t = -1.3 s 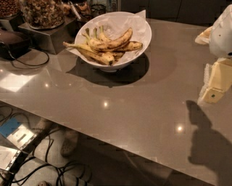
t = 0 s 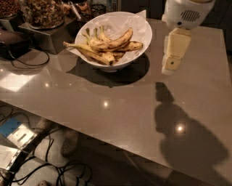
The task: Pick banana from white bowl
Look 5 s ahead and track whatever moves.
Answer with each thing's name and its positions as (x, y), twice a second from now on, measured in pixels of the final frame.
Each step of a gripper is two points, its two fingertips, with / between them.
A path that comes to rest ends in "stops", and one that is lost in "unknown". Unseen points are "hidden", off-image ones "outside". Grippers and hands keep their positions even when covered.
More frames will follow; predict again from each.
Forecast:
robot gripper: (167, 73)/(163, 19) (158, 65)/(154, 13) (148, 57)/(144, 7) (132, 39)/(130, 2) (124, 31)/(123, 1) (122, 34)/(118, 7) (120, 37)/(115, 14) (116, 36)/(112, 21) (113, 39)/(108, 30) (113, 46)/(108, 35) (114, 49)/(109, 37)

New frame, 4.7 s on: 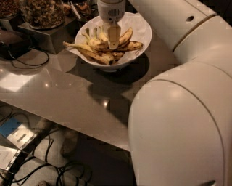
spotted yellow banana: (110, 43) (110, 43) (110, 43) (110, 43) (110, 43) (111, 42) (113, 41) (115, 38) (118, 33) (124, 42) (127, 46)
robot gripper: (113, 48)/(108, 36) (114, 49)/(109, 37) (115, 49)/(109, 38) (115, 50)/(110, 39) (115, 51)/(111, 40) (116, 51)/(113, 41) (118, 50)/(115, 41) (121, 48)/(117, 39) (123, 44)/(121, 35) (130, 54)/(127, 43) (132, 59)/(130, 47)

